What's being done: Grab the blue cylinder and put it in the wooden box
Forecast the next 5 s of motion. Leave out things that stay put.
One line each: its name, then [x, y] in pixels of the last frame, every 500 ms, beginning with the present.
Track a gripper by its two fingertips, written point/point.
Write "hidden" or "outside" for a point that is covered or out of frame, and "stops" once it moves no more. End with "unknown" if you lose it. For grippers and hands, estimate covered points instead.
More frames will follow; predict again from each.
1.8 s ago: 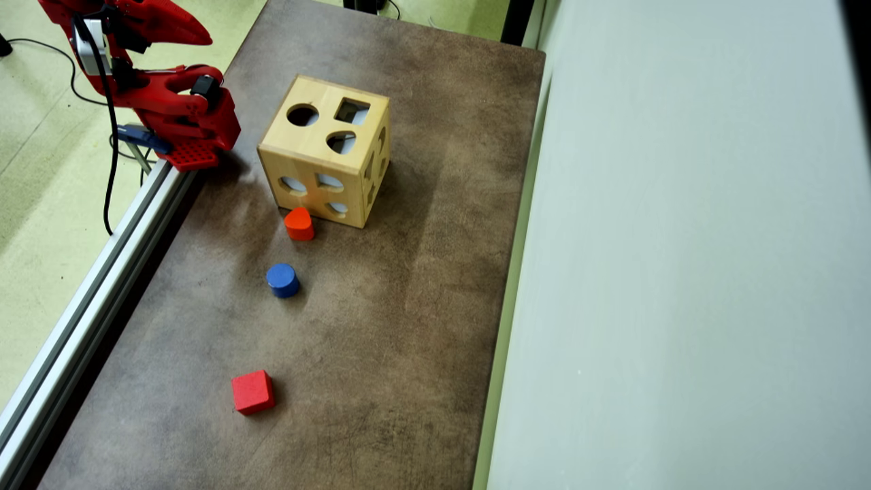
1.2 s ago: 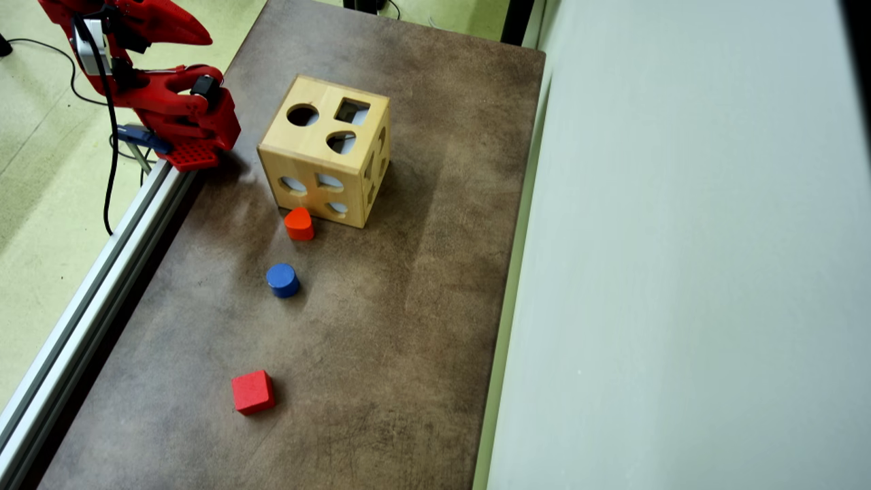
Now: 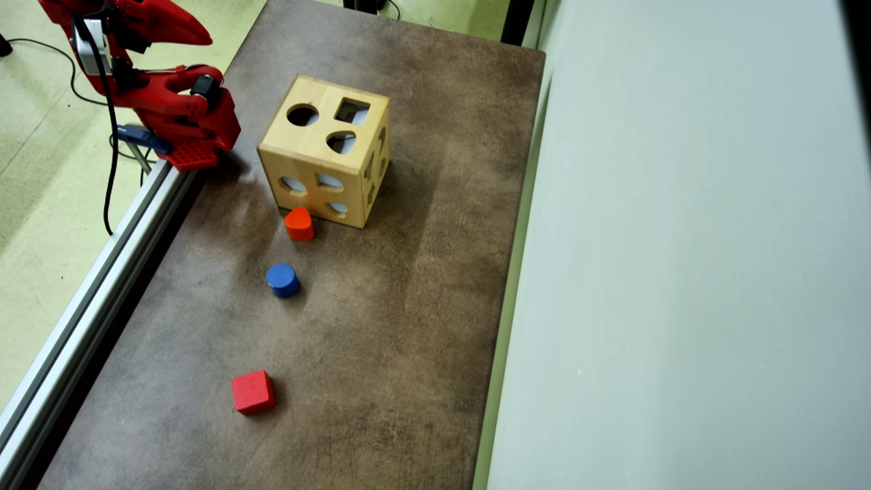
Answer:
gripper: [219, 45]/[219, 45] [219, 45]/[219, 45] [219, 46]/[220, 43] [233, 36]/[235, 32] [245, 76]/[252, 71] [236, 153]/[248, 157] [253, 197]/[267, 204] [247, 220]/[260, 227] [253, 233]/[274, 248] [254, 258]/[274, 274] [259, 265]/[279, 281]

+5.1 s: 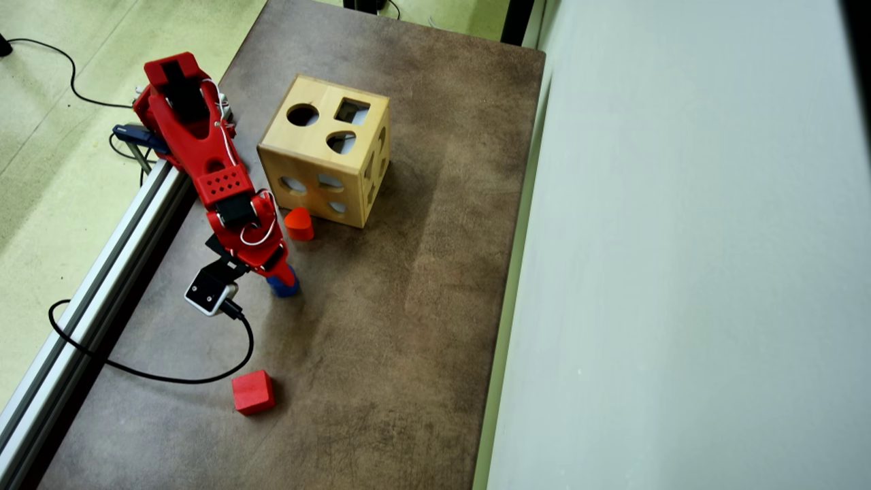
blue cylinder: [282, 280] [282, 280] [282, 280] [282, 280] [281, 280] [279, 279] [277, 279] [277, 250] [275, 182] [282, 137] [296, 118]
gripper: [258, 265]/[279, 281] [265, 273]/[286, 288] [266, 270]/[286, 285] [266, 270]/[286, 285] [266, 270]/[286, 285] [266, 270]/[282, 282] [267, 272]/[283, 283] [268, 264]/[284, 273] [261, 180]/[279, 185] [281, 135]/[300, 139] [292, 116]/[311, 119]

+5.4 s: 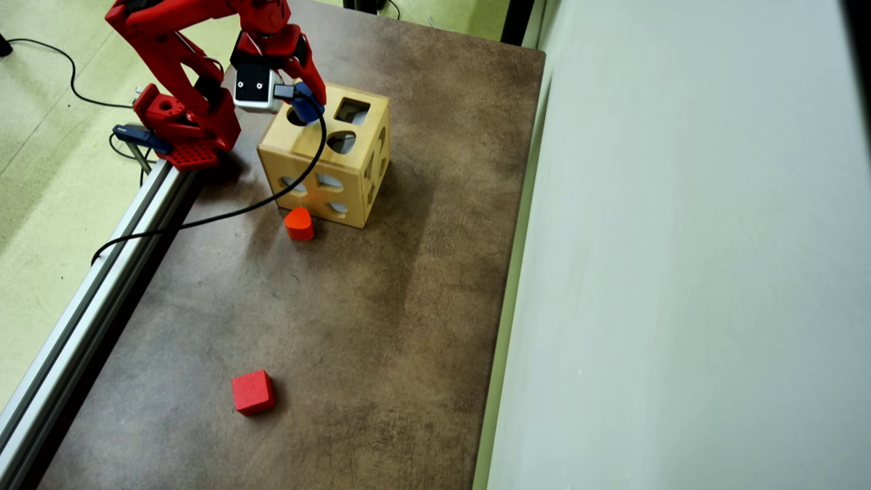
gripper: [293, 104]/[314, 106] [290, 101]/[311, 101] [287, 100]/[308, 101] [284, 109]/[304, 111] [283, 107]/[304, 108] [284, 104]/[305, 105] [283, 108]/[315, 111] [273, 66]/[298, 52] outside outside [204, 27]/outside

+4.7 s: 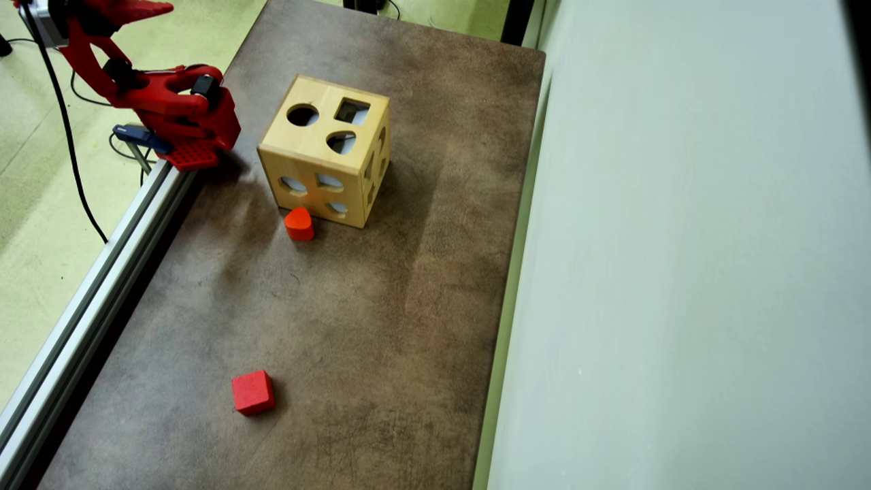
gripper: [185, 10]/outside [215, 38]/[213, 13] [218, 43]/[218, 43] stops

